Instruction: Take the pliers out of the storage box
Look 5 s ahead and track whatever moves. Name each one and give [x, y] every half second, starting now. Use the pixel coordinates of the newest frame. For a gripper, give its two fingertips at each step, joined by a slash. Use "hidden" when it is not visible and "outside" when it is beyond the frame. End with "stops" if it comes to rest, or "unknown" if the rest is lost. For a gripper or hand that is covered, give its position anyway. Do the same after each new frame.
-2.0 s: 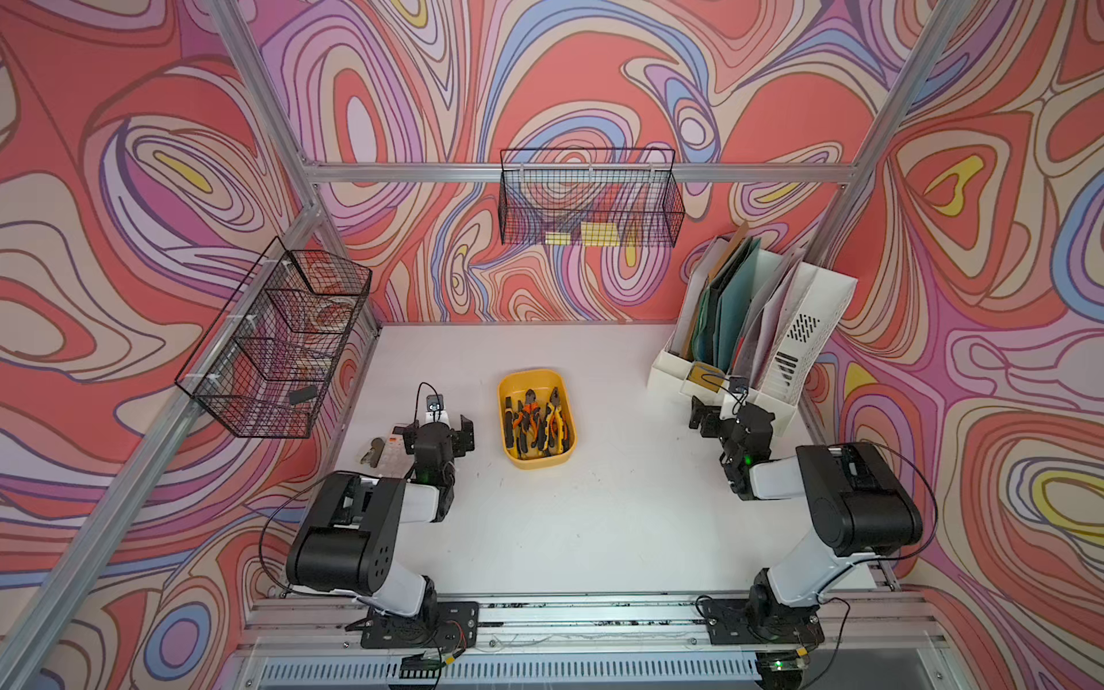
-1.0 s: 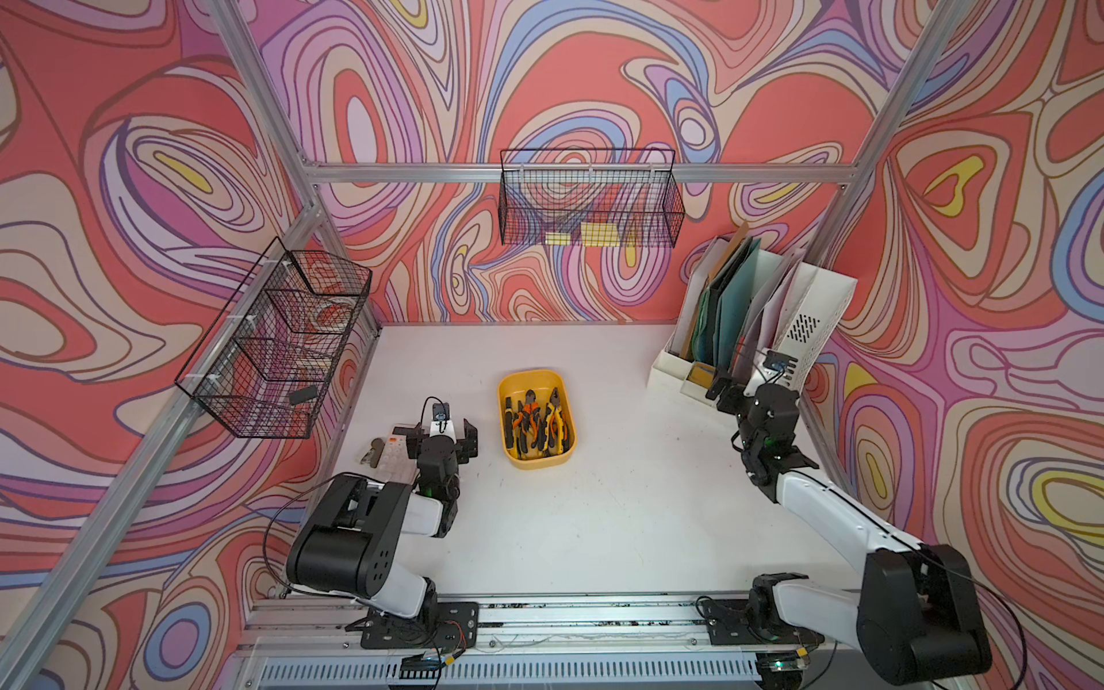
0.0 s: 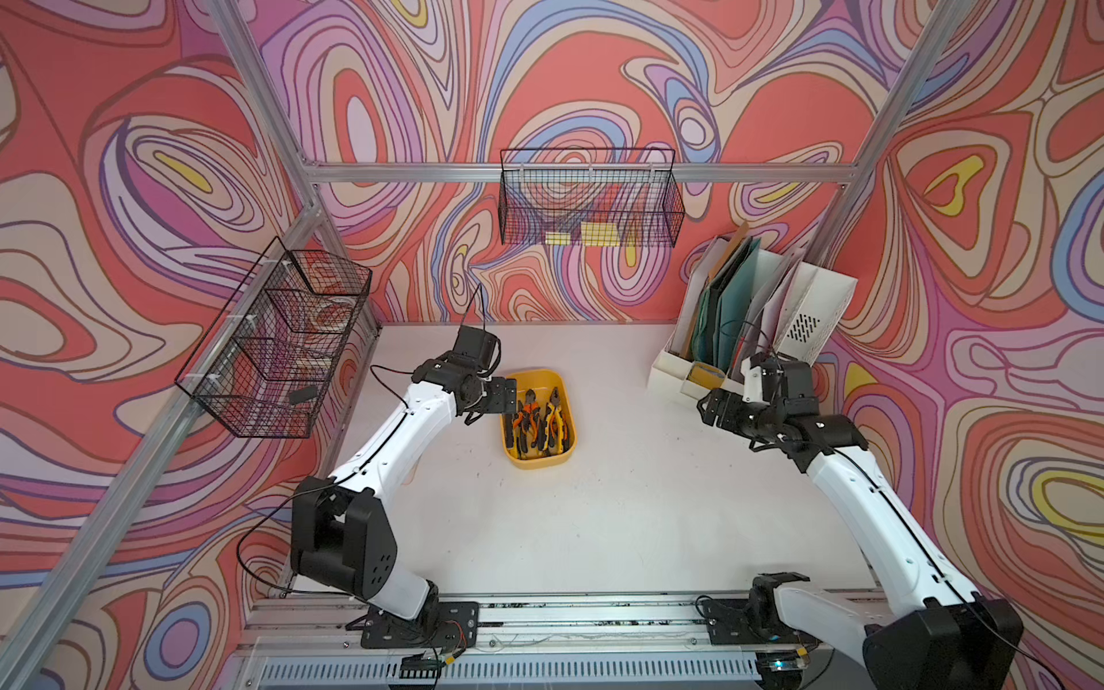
yellow storage box: [536, 417] [536, 417] [536, 417] [536, 417] [541, 420] [558, 441] [574, 492] [571, 514] stops
yellow and black combination pliers: [555, 419] [555, 419] [555, 419] [555, 419] [560, 421] [576, 441] [595, 492] [593, 512] stops
black cutting pliers with orange trim: [540, 426] [540, 426] [540, 426] [540, 426] [545, 428] [561, 450] [576, 501] [574, 523] stops
orange combination pliers: [552, 423] [552, 423] [552, 423] [552, 423] [557, 425] [574, 444] [592, 495] [592, 514] stops
orange long-nose pliers: [528, 412] [528, 412] [528, 412] [528, 412] [532, 415] [548, 435] [564, 483] [559, 505] stops
black pliers with yellow handle ends: [512, 424] [512, 424] [512, 424] [512, 424] [517, 427] [532, 449] [546, 499] [542, 519] stops
black and yellow long-nose pliers: [526, 430] [526, 430] [526, 430] [526, 430] [531, 432] [548, 453] [563, 502] [561, 523] stops
black and orange long-nose pliers: [550, 431] [550, 431] [550, 431] [550, 431] [555, 434] [573, 455] [590, 507] [590, 530] stops
robot's left gripper: [470, 399]/[511, 399] [490, 409]/[521, 404] [491, 412]/[512, 407] [499, 406]/[505, 405] [503, 411]/[506, 410] [526, 432]/[529, 431] [538, 481]/[540, 481] [524, 496]/[541, 492] [478, 460]/[511, 451] [478, 475]/[510, 468] [483, 480]/[515, 473]
robot's right gripper: [698, 404]/[732, 417] [694, 418]/[719, 426] [689, 417]/[714, 425] [688, 417]/[713, 425] [688, 417]/[712, 425] [692, 419]/[716, 427] [676, 445]/[702, 453] [615, 486]/[642, 489] [571, 496]/[596, 498] [570, 506]/[591, 509] [572, 515]/[591, 517]

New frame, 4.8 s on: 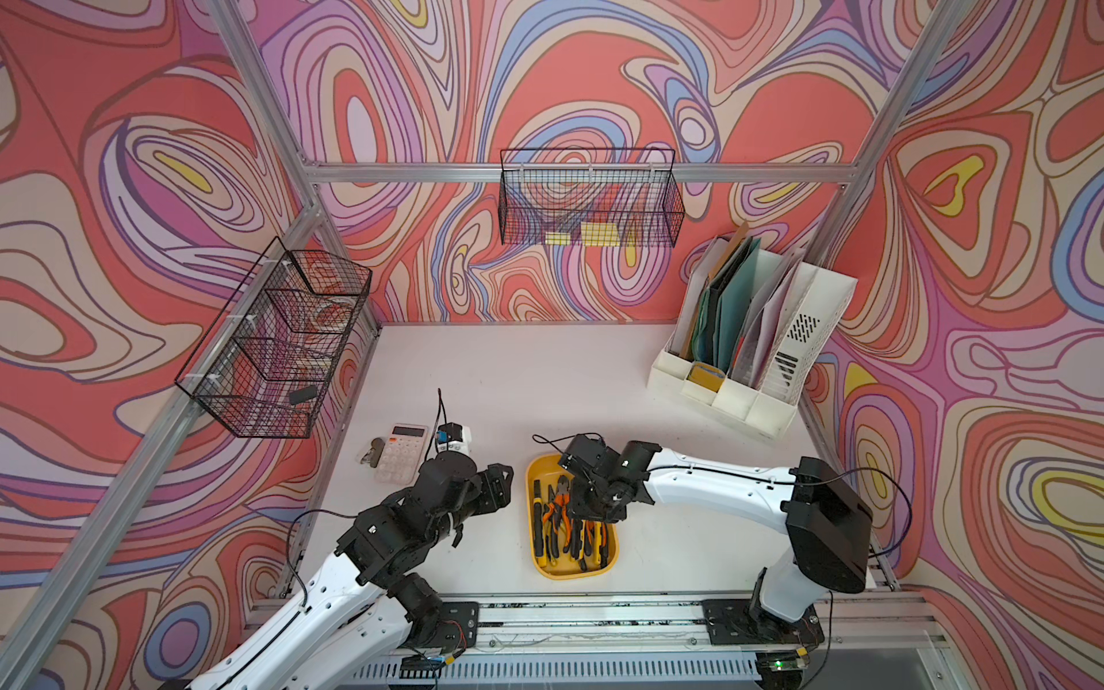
yellow and black combination pliers: [593, 512] [593, 512] [597, 507] [621, 481] [653, 469] stops
robot's left gripper: [481, 477]/[512, 471] [486, 483]/[517, 477] [488, 484]/[520, 479] [490, 487]/[523, 481] [490, 489]/[528, 483] [491, 487]/[529, 481] [494, 487]/[537, 480] [497, 490]/[539, 482] [497, 489]/[539, 480] [491, 490]/[532, 480] [489, 493]/[530, 482]
robot's right gripper: [572, 512]/[591, 514] [573, 515]/[585, 517] [581, 509]/[586, 510] [599, 474]/[604, 474] [640, 463]/[645, 463] [636, 467]/[641, 467] [628, 458]/[654, 463] [613, 452]/[641, 455] [568, 493]/[591, 491] [561, 507]/[579, 506] [565, 512]/[577, 510]

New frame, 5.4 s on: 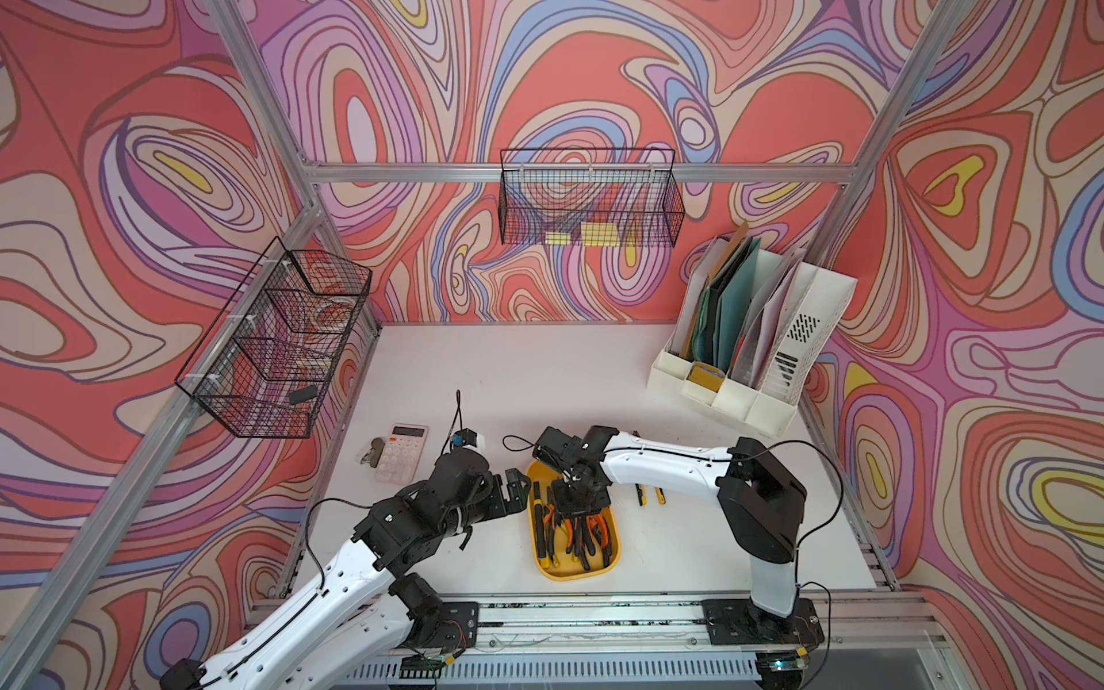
black cutting pliers with orange trim: [574, 523] [574, 517] [579, 488] [631, 430] [683, 437] [689, 445] [687, 452] [684, 459] stops
robot's left gripper: [489, 493]/[530, 482] [487, 491]/[528, 481] [482, 487]/[523, 477] [486, 490]/[528, 481] [489, 490]/[531, 482] [488, 490]/[530, 481] [489, 496]/[533, 487] [490, 493]/[535, 483] [513, 497]/[553, 492] [541, 509]/[579, 509] [528, 497]/[566, 491]
robot's right gripper: [567, 516]/[578, 514] [570, 509]/[577, 508] [569, 483]/[575, 482] [636, 421]/[642, 420] [699, 434]/[705, 433] [689, 453]/[695, 452] [687, 460]/[692, 459] [675, 442]/[703, 440] [684, 427]/[710, 432] [665, 458]/[686, 465] [594, 498]/[616, 500]

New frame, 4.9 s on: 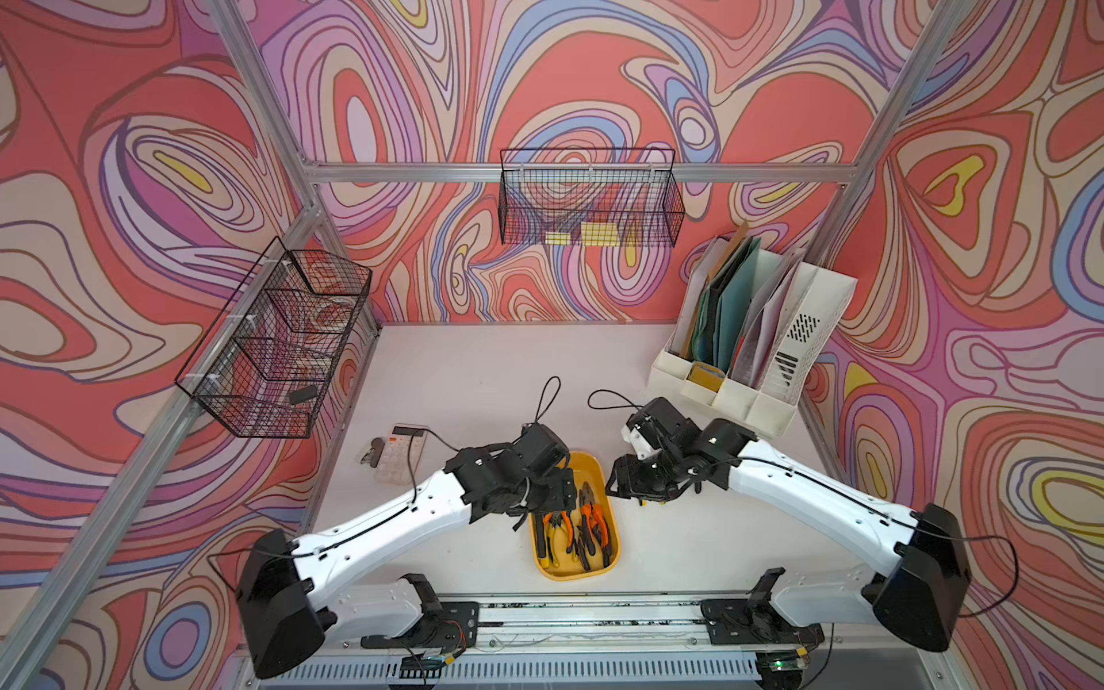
orange combination pliers: [592, 514] [592, 514] [592, 514] [592, 511] [593, 474] [604, 384] [619, 382] stops
robot's left gripper: [538, 499]/[576, 494] [509, 504]/[553, 495] [497, 505]/[542, 494] [496, 506]/[540, 496] [492, 505]/[537, 495] [489, 504]/[534, 494] [491, 508]/[538, 498] [501, 511]/[548, 502] [509, 508]/[556, 500] [522, 518]/[568, 510] [520, 516]/[564, 507]
robot's right gripper: [607, 492]/[630, 494] [569, 518]/[594, 517] [572, 532]/[594, 531] [580, 526]/[585, 526] [569, 480]/[574, 480] [591, 384]/[596, 384] [609, 385]/[613, 385] [613, 391]/[618, 391] [612, 388]/[632, 389] [627, 395]/[648, 398] [600, 470]/[623, 470]

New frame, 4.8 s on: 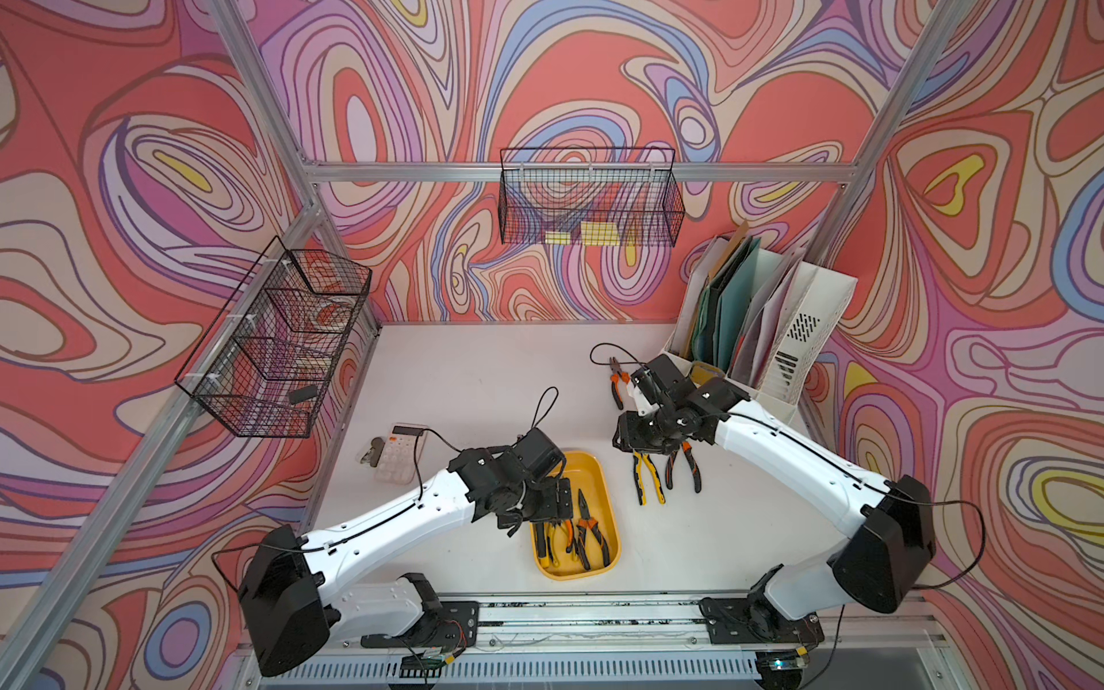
orange long-nose pliers: [559, 505] [559, 505] [559, 505] [559, 505] [559, 495] [575, 393] [582, 393] [583, 386] stops
robot's left gripper: [527, 516]/[571, 508] [509, 519]/[553, 509] [493, 519]/[535, 508] [499, 523]/[542, 515] [503, 521]/[544, 518] [508, 511]/[550, 511] [508, 514]/[551, 516] [511, 516]/[555, 518] [519, 516]/[563, 518] [529, 507]/[572, 509] [539, 511]/[576, 514]
robot's right gripper: [614, 444]/[635, 445] [570, 506]/[595, 505] [560, 529]/[581, 527] [566, 532]/[571, 532] [566, 509]/[571, 508] [581, 405]/[586, 405] [589, 404]/[593, 402] [589, 395]/[593, 394] [588, 385]/[607, 380] [600, 348]/[621, 347] [636, 403]/[655, 407]

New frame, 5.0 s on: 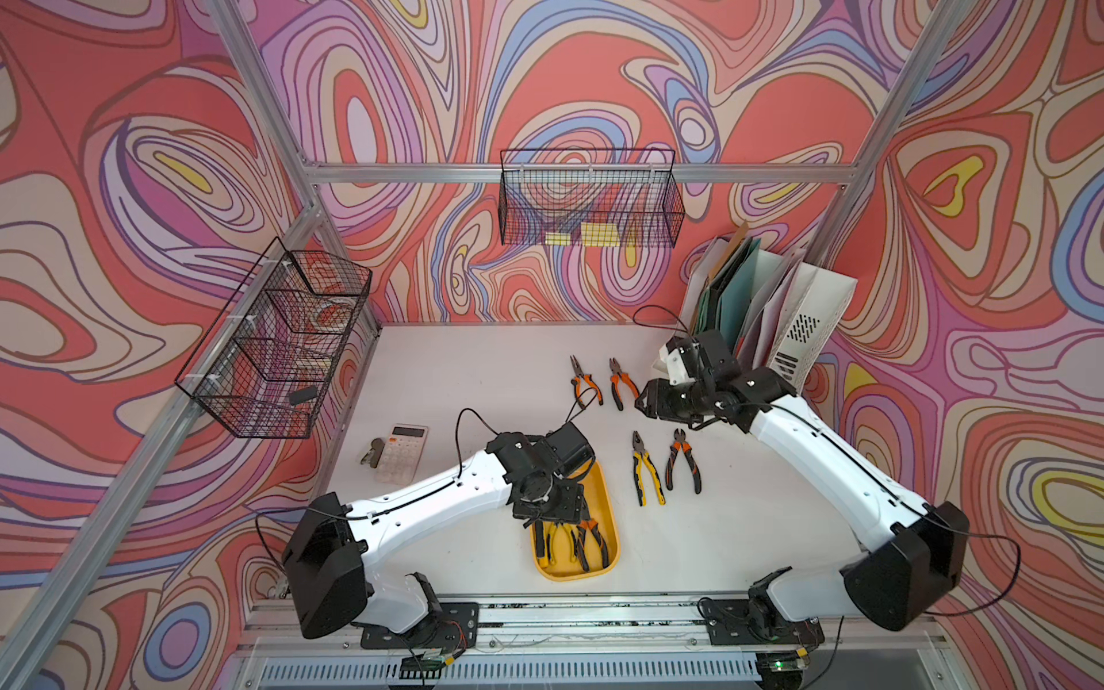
black pliers with yellow handle ends: [542, 519] [542, 519] [542, 519] [549, 523] [551, 524] [553, 524] [554, 523] [554, 500] [538, 405] [532, 385] [528, 382]
robot's left gripper: [539, 511]/[576, 514] [537, 525]/[570, 524] [537, 532]/[568, 530] [549, 527]/[580, 524] [546, 533]/[571, 531] [556, 531]/[570, 529] [559, 531]/[567, 529] [560, 506]/[568, 505] [548, 406]/[556, 406] [543, 391]/[550, 391] [535, 388]/[541, 388]
robot's right gripper: [636, 403]/[655, 407] [645, 435]/[664, 440] [645, 442]/[663, 447] [647, 447]/[664, 451] [649, 453]/[664, 458] [651, 454]/[665, 458] [654, 455]/[667, 460] [659, 458]/[673, 462] [666, 445]/[680, 449] [675, 440]/[691, 443] [673, 441]/[688, 444]

